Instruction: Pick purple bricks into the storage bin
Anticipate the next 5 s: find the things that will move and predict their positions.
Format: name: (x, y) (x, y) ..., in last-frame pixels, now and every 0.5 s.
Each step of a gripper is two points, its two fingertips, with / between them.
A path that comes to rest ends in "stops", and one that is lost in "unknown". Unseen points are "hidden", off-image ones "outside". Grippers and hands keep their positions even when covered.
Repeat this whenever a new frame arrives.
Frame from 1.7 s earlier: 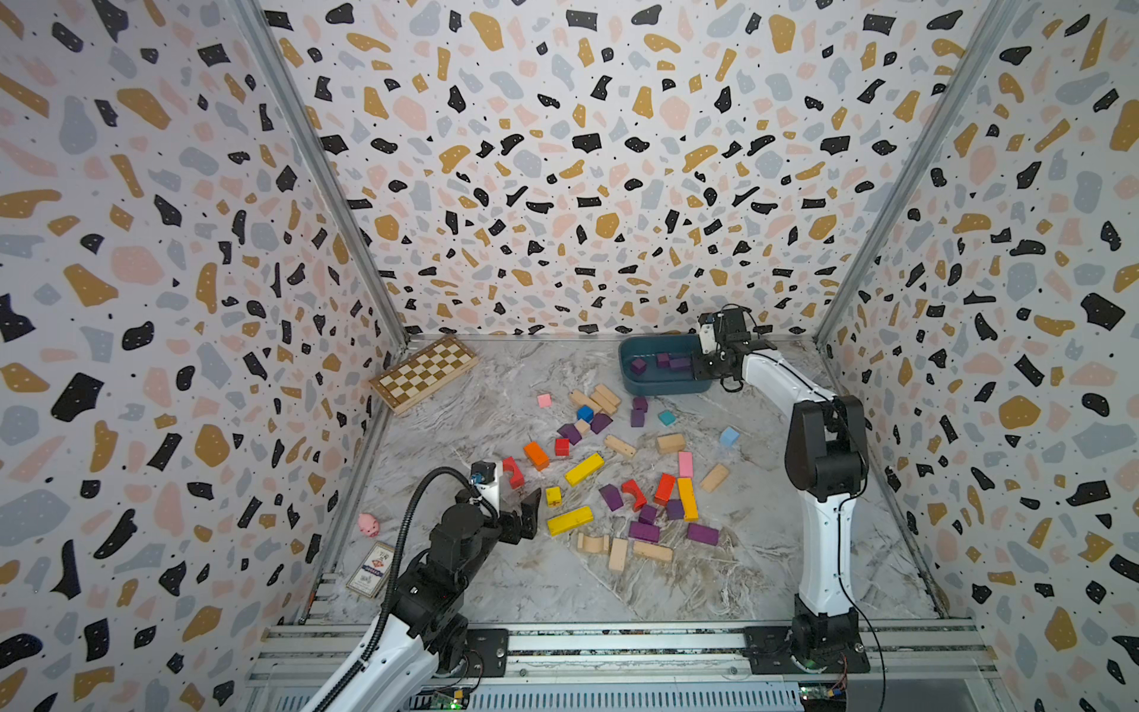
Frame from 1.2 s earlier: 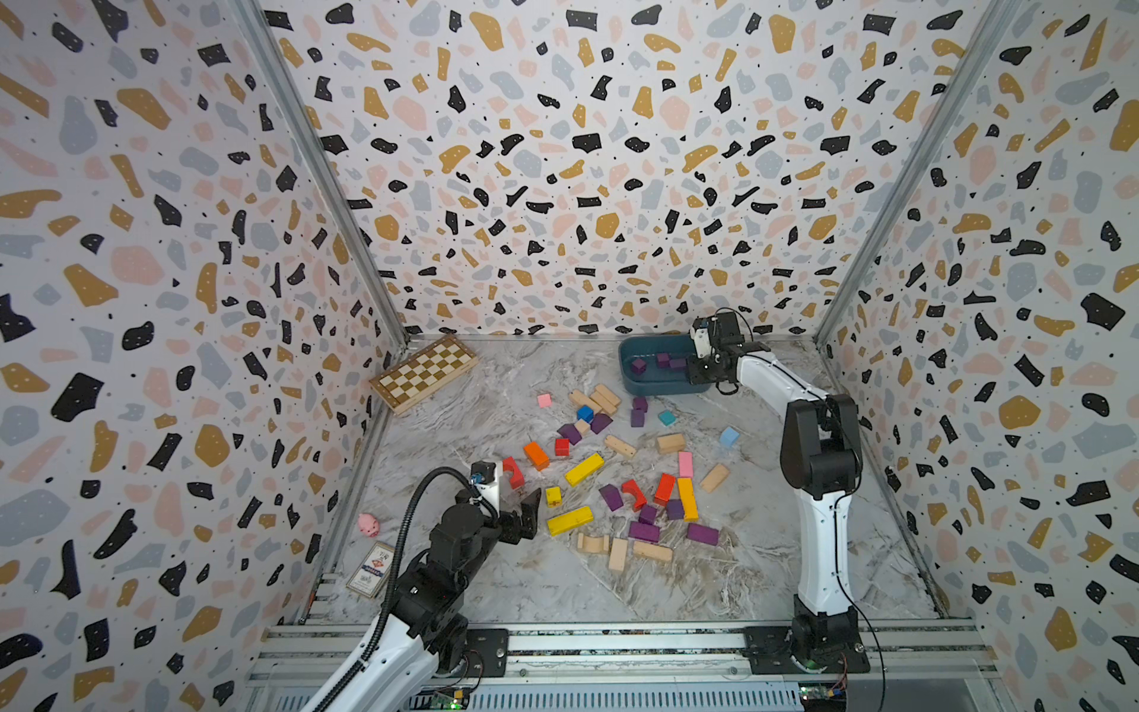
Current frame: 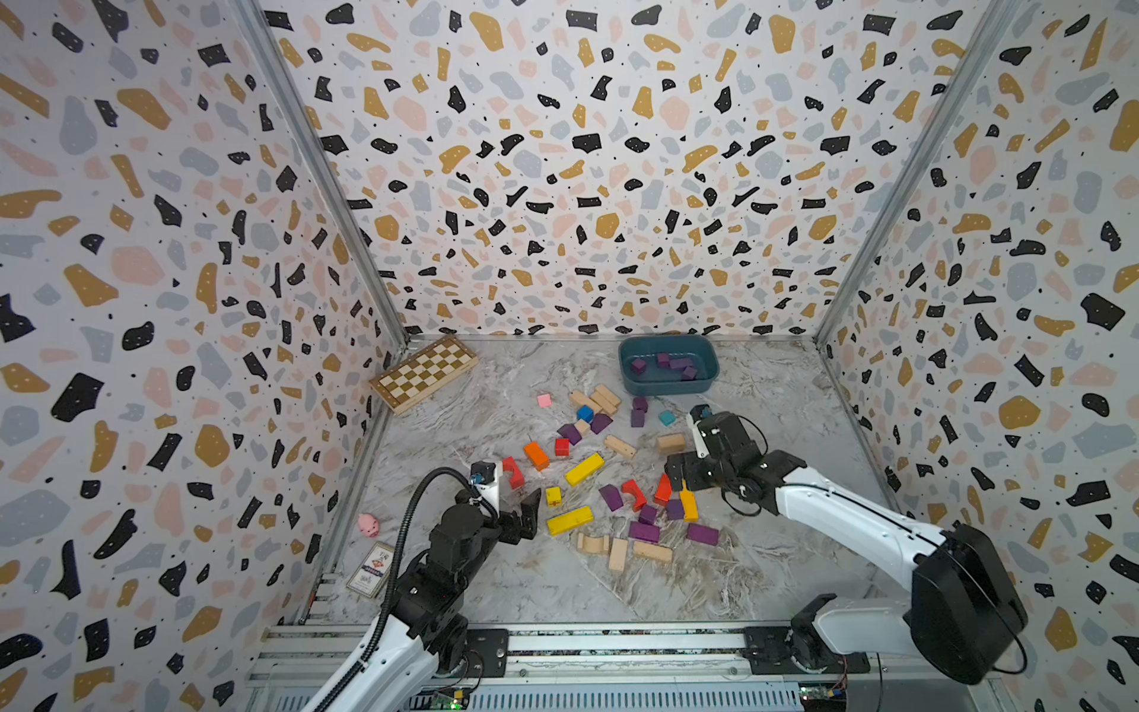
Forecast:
long purple brick: (701, 534) (701, 534) (701, 534) (719, 562) (745, 601) (749, 605) (749, 605) (749, 605) (749, 605) hidden hidden
right gripper: (667, 466)/(675, 490) (676, 490)/(680, 512) (684, 514)/(686, 535) (687, 523)/(689, 544) (688, 524)/(690, 544) (695, 530)/(697, 550) (699, 548)/(706, 573) (699, 564)/(711, 591) (699, 576)/(713, 599) (700, 569)/(712, 588) (695, 528)/(704, 549)

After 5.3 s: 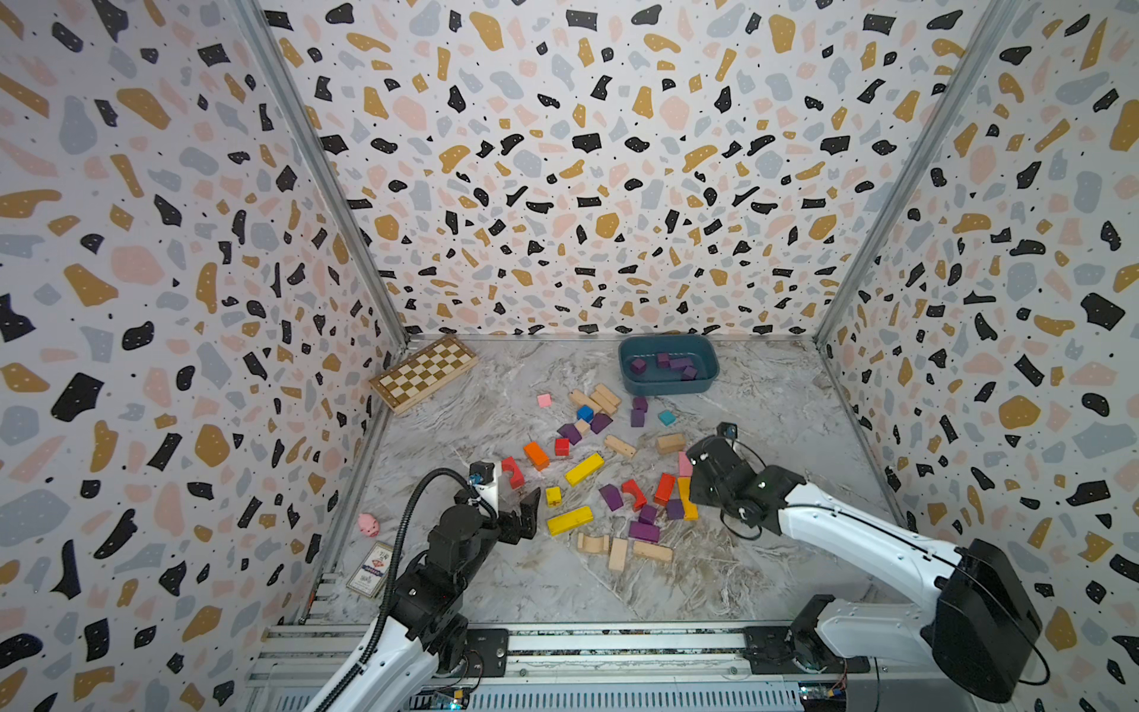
left gripper: (539, 493)/(532, 532) (539, 493)/(532, 532) (539, 493)/(532, 532) (539, 493)/(532, 532) (539, 493)/(532, 532) (541, 490)/(535, 529) (542, 487)/(538, 524) (565, 440)/(561, 472) (588, 415)/(584, 440) stops
right gripper: (690, 481)/(696, 500) (680, 356)/(689, 367) (673, 351)/(682, 361) (664, 364)/(675, 375) (661, 365)/(676, 377) (662, 392)/(678, 410) (663, 426)/(680, 451) (655, 504)/(678, 537) (662, 518)/(686, 555) stops

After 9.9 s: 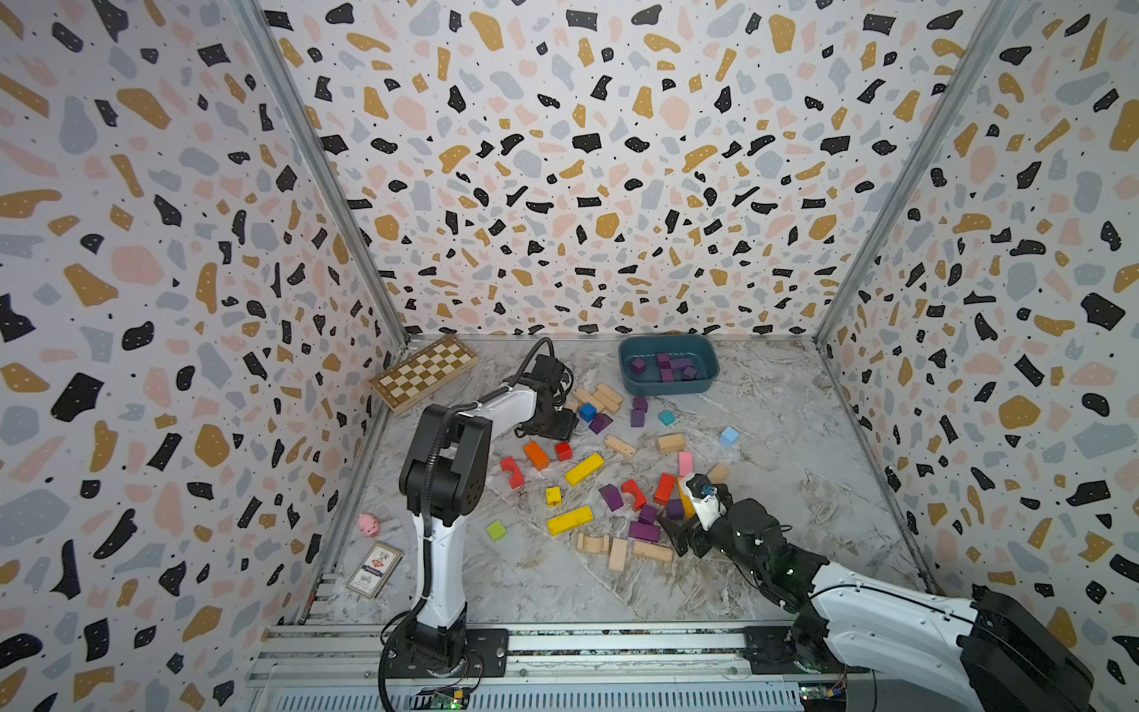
left gripper: (577, 422)/(566, 440) (578, 402)/(571, 418) (578, 399)/(570, 415) (580, 394)/(572, 410) (582, 393)/(573, 409) (589, 399)/(580, 415) (596, 408)/(586, 424) (596, 409)/(586, 425) (590, 411)/(579, 428) (583, 413)/(573, 431) (578, 415)/(568, 433)

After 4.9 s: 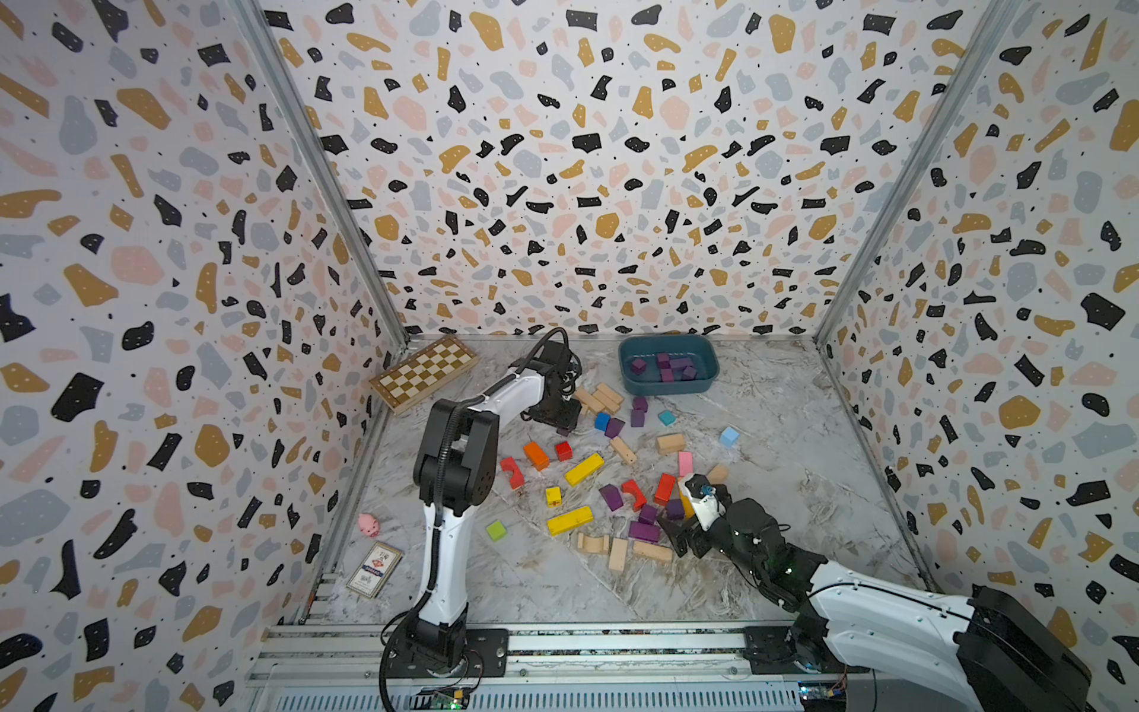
long purple brick: (667, 376) (667, 376) (667, 376) (667, 376) (667, 376) (667, 376) (667, 376) (663, 379) (654, 382) (632, 382) (614, 381)
purple rectangular brick: hidden hidden hidden hidden hidden hidden hidden hidden (630, 383) (612, 384) (594, 384)
teal storage bin: (667, 363) (667, 363) (667, 363) (667, 363) (667, 363) (667, 363) (667, 363) (663, 366) (654, 371) (632, 371) (613, 370)
wide wooden block: (607, 399) (607, 399) (607, 399) (607, 399) (607, 399) (607, 399) (608, 400) (608, 402) (600, 400) (579, 401) (562, 404)
left gripper: (578, 415)/(568, 433) (577, 418)/(568, 433) (577, 418)/(568, 433) (582, 395)/(573, 408) (615, 379)/(606, 390) (647, 371)/(638, 381) (650, 373)/(641, 383) (645, 376)/(635, 388) (632, 373)/(621, 386) (612, 372)/(601, 385) (605, 367)/(592, 382)

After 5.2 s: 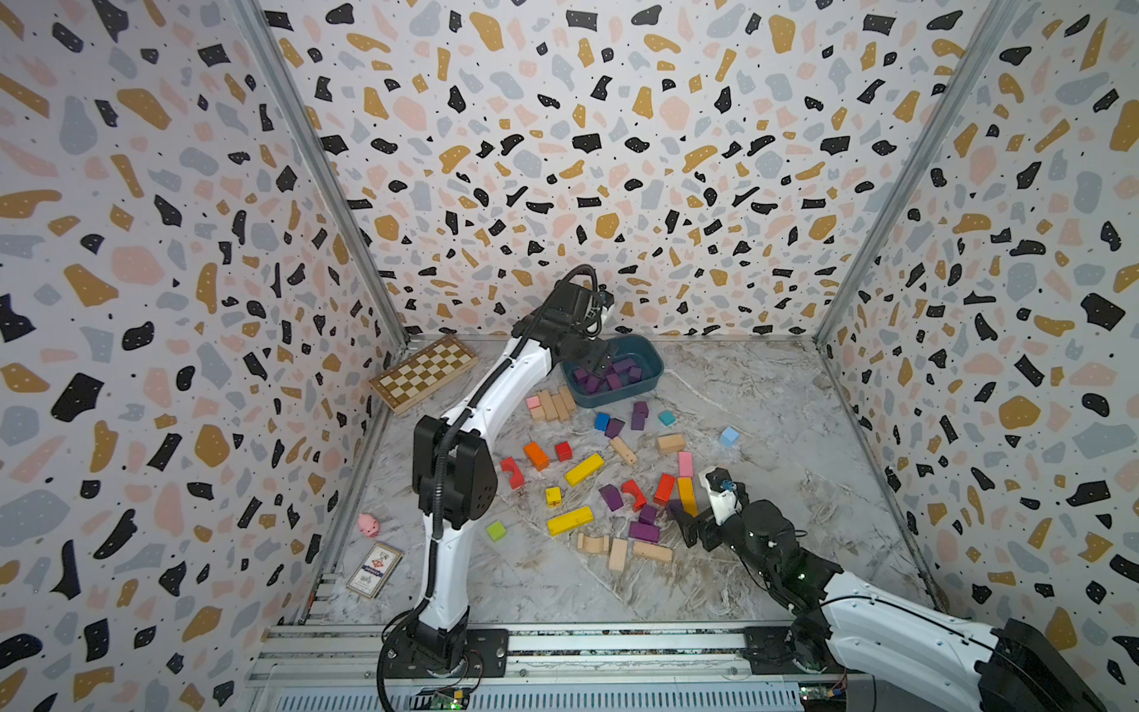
left gripper: (610, 360)/(596, 376) (635, 424)/(621, 441) (644, 433)/(632, 449) (648, 434)/(635, 452) (641, 431)/(628, 449) (630, 424)/(619, 438) (628, 425)/(619, 440) (624, 424)/(615, 437) (621, 418)/(612, 430) (626, 372)/(615, 382) (621, 363)/(609, 374)

